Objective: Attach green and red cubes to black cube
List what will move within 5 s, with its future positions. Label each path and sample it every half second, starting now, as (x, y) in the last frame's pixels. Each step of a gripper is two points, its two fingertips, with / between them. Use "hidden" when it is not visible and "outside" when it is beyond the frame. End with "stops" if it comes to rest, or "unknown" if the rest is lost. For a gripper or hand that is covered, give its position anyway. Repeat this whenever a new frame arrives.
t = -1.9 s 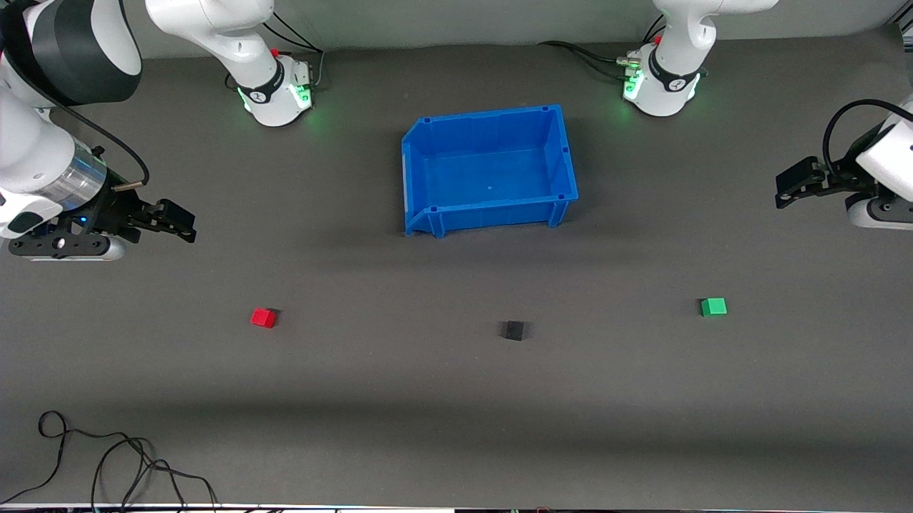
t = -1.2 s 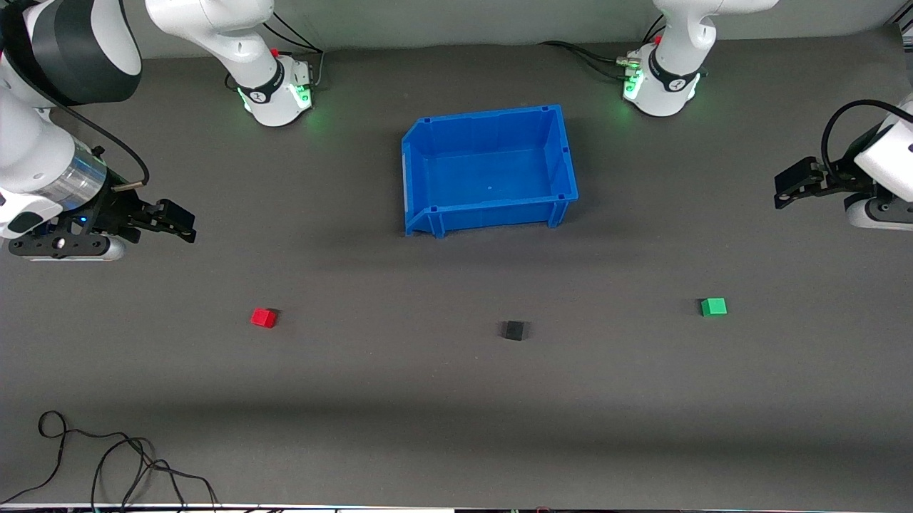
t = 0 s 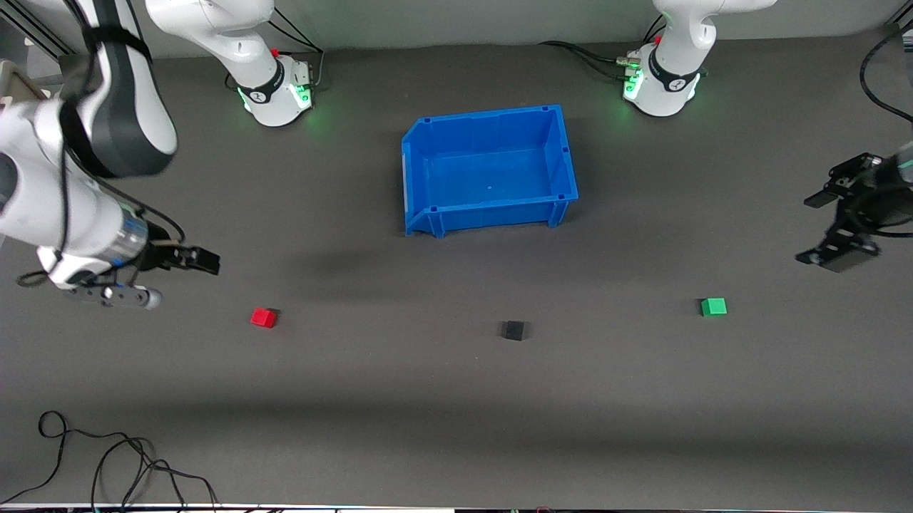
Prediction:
red cube: (264, 318) (264, 318) (265, 318) (266, 318) (264, 318) (264, 318) (264, 318) (270, 320) (300, 323) (357, 325) (411, 322)
green cube: (713, 306) (713, 306) (713, 306) (713, 306) (713, 306) (713, 306) (708, 304) (667, 320) (610, 334) (560, 337) (541, 333)
robot's left gripper: (800, 258)/(809, 206) (835, 274)/(821, 220) (784, 299)/(770, 253) (750, 311)/(737, 271) (731, 318)/(719, 282) (724, 320)/(712, 285) (716, 315)/(711, 300) (704, 337)/(698, 320) (606, 343)/(605, 326) (566, 350)/(565, 334) (542, 345)/(541, 329)
robot's right gripper: (173, 266)/(216, 270) (206, 298)/(246, 305) (215, 311)/(252, 319) (235, 318)/(269, 326) (243, 323)/(275, 331) (247, 323)/(274, 330) (252, 323)/(273, 329) (255, 326)/(269, 330) (287, 327)/(297, 336) (349, 325)/(356, 338) (409, 322)/(411, 337)

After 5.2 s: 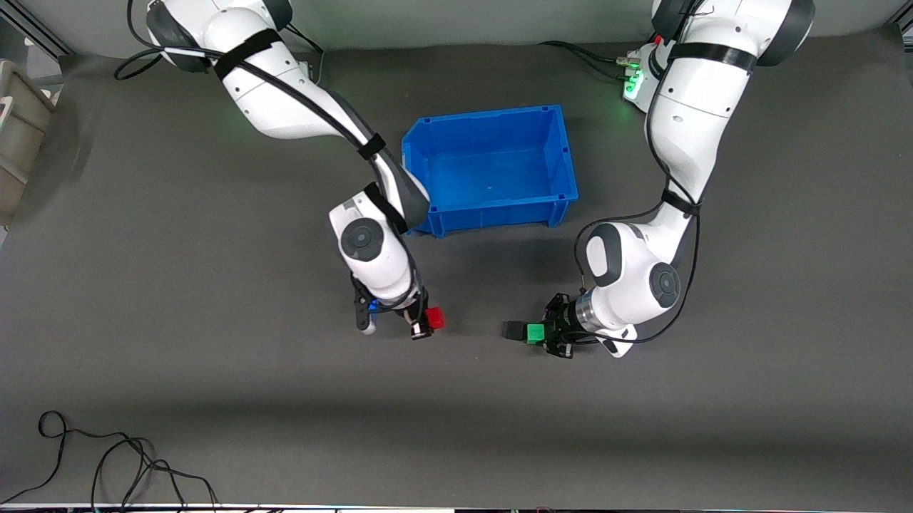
red cube: (434, 318) (443, 326) (458, 314) (464, 314) (470, 315) stops
black cube: (514, 331) (508, 330) (493, 322) stops
green cube: (535, 332) (526, 329) (511, 322) (509, 321) stops
robot's left gripper: (537, 344)/(537, 328) (528, 340)/(528, 324) (514, 332)/(513, 316) (507, 330)/(507, 314) (508, 332)/(507, 311) (530, 352)/(528, 314) (588, 363)/(587, 322) (658, 358)/(662, 316) (718, 348)/(729, 308) (791, 307)/(820, 276) (823, 264)/(872, 246)
robot's right gripper: (428, 316)/(429, 331) (439, 323)/(438, 339) (453, 308)/(451, 323) (459, 303)/(457, 318) (465, 303)/(462, 318) (461, 320)/(458, 335) (463, 318)/(460, 333) (465, 315)/(463, 330) (466, 313)/(464, 329) (466, 304)/(463, 340) (440, 296)/(444, 338)

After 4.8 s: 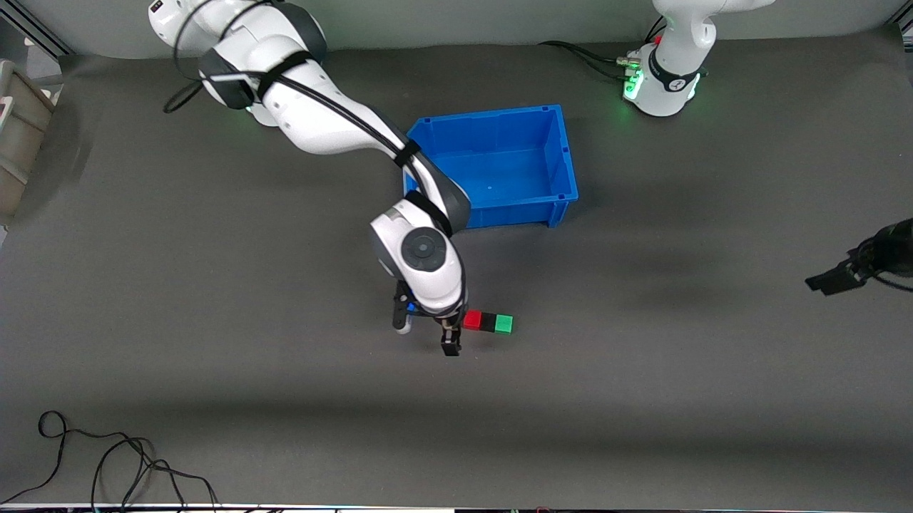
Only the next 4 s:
robot's left gripper: (811, 283)/(850, 257) (835, 229)/(892, 219) (821, 206)/(884, 202) (782, 207)/(845, 208) stops
robot's right gripper: (458, 308)/(456, 347) (384, 266)/(398, 312) (220, 215)/(258, 251) (128, 228)/(177, 240) (132, 252)/(183, 257) (122, 243)/(171, 247) (98, 238)/(148, 243) stops

